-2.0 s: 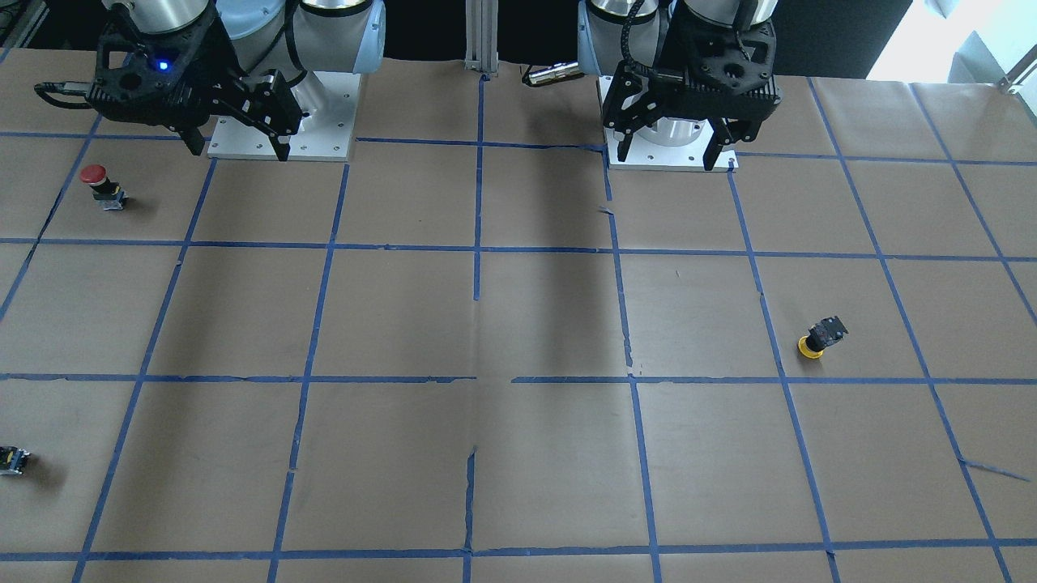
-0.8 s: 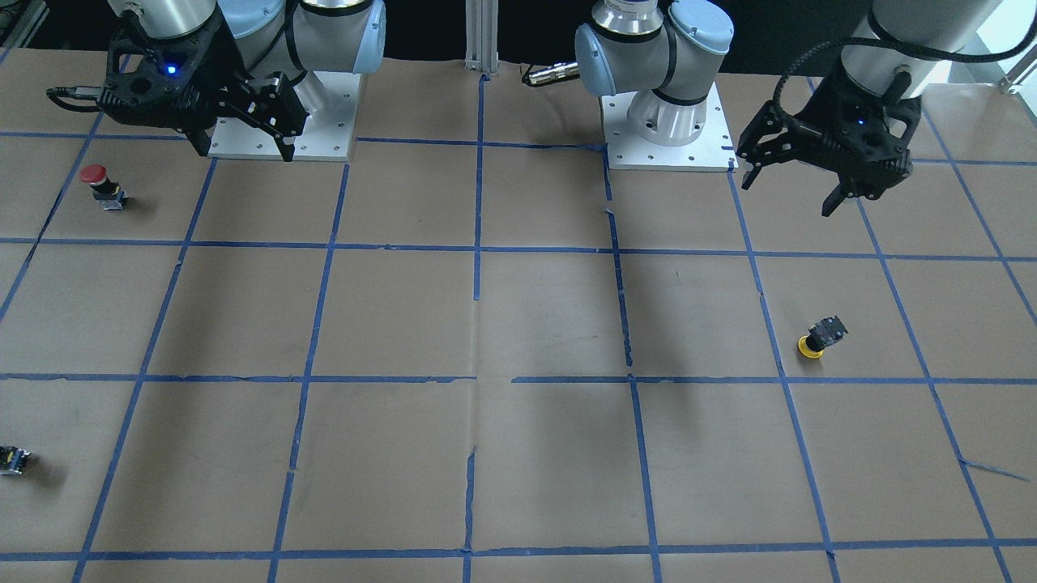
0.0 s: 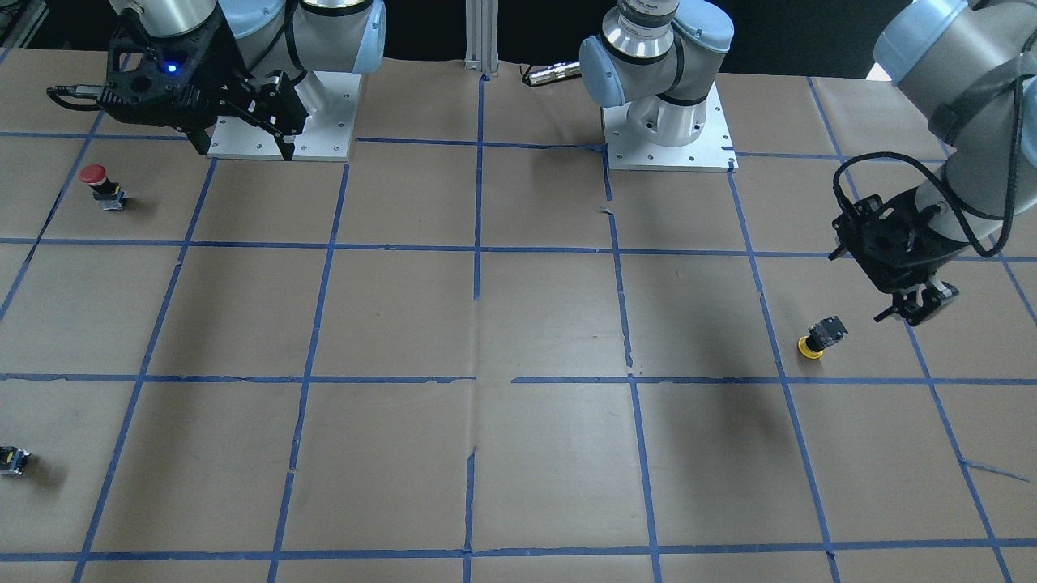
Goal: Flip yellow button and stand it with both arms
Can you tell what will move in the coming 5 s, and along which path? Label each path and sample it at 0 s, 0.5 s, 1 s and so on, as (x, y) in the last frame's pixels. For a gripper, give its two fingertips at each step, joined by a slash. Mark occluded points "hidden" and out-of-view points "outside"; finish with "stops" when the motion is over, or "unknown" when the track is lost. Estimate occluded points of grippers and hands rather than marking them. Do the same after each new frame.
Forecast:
yellow push button: (823, 337) (823, 337) (823, 337) (823, 337) (800, 332) (734, 317) (667, 302) (579, 278) (472, 246) (384, 215) (346, 185)
robot's left gripper: (879, 326)/(841, 270) (871, 356)/(840, 303) (842, 356)/(815, 306) (835, 355)/(812, 311) (830, 345)/(819, 323) (759, 330)/(749, 307) (659, 307)/(652, 282) (554, 284)/(551, 256) (431, 249)/(430, 217) (367, 206)/(367, 172) (357, 196)/(358, 161)
robot's right gripper: (288, 153)/(209, 148) (288, 145)/(210, 140) (290, 138)/(212, 133) (294, 147)/(219, 142) (295, 149)/(220, 144) (294, 149)/(220, 144) (293, 154)/(218, 147) (314, 159)/(254, 152) (340, 156)/(291, 154) (332, 163)/(294, 162) (310, 167)/(277, 165)

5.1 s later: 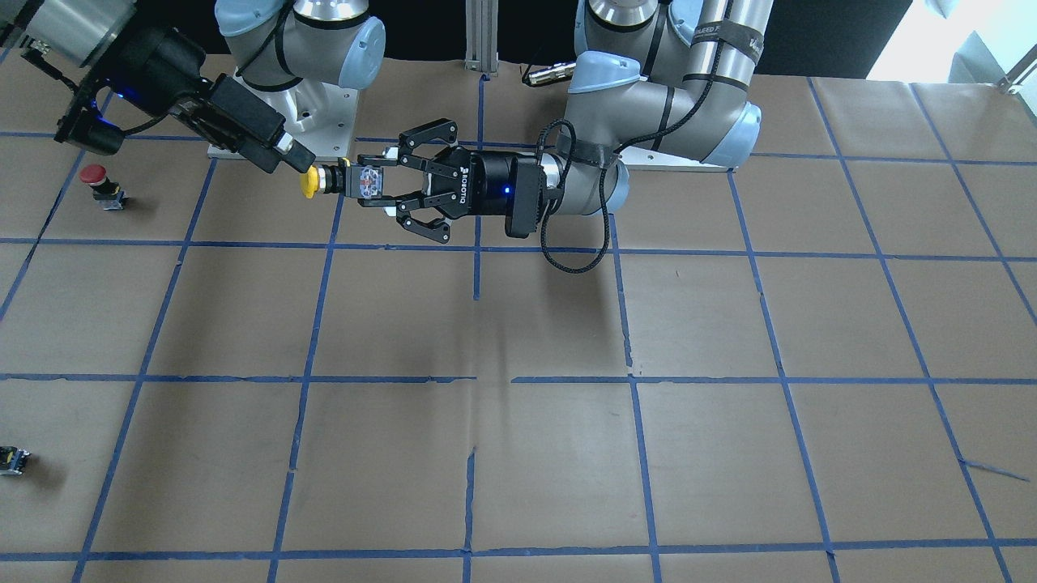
yellow push button: (342, 181) (342, 181) (342, 181) (341, 180) (340, 179) (329, 178) (288, 175) (246, 172) (171, 181) (114, 197) (82, 216)
robot's left gripper: (357, 196)/(358, 161) (357, 195)/(358, 159) (357, 194)/(358, 159) (358, 195)/(359, 159) (361, 205)/(364, 139) (348, 191)/(356, 105) (375, 190)/(379, 103) (447, 184)/(436, 98) (562, 189)/(514, 126) (676, 183)/(603, 155) (738, 171)/(660, 170)
robot's right gripper: (311, 167)/(278, 165) (326, 169)/(296, 169) (331, 175)/(303, 174) (333, 178)/(319, 177) (333, 176)/(319, 175) (319, 178)/(305, 176) (293, 177)/(273, 179) (266, 168)/(238, 178) (194, 169)/(166, 187) (115, 182)/(90, 204) (77, 212)/(56, 235)

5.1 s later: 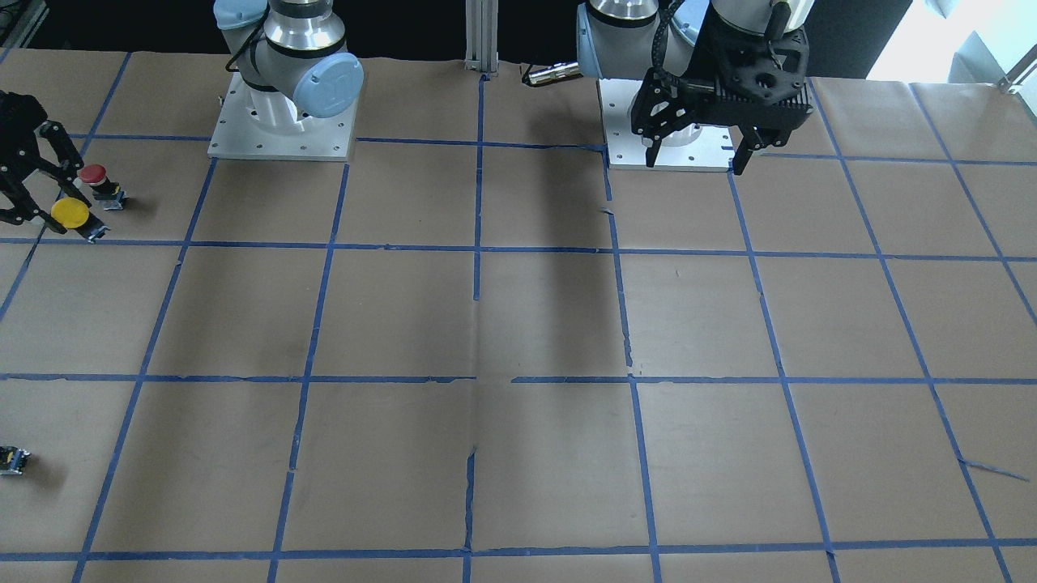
yellow push button: (78, 219) (62, 251) (54, 276) (60, 283) (67, 290) stops
robot's right gripper: (73, 216)/(53, 239) (58, 245)/(41, 268) (54, 261)/(39, 284) (62, 266)/(48, 288) (72, 270)/(49, 305) (61, 260)/(21, 310) (44, 223)/outside (42, 169)/outside (67, 153)/outside (150, 156)/(79, 143) (260, 155)/(186, 141)

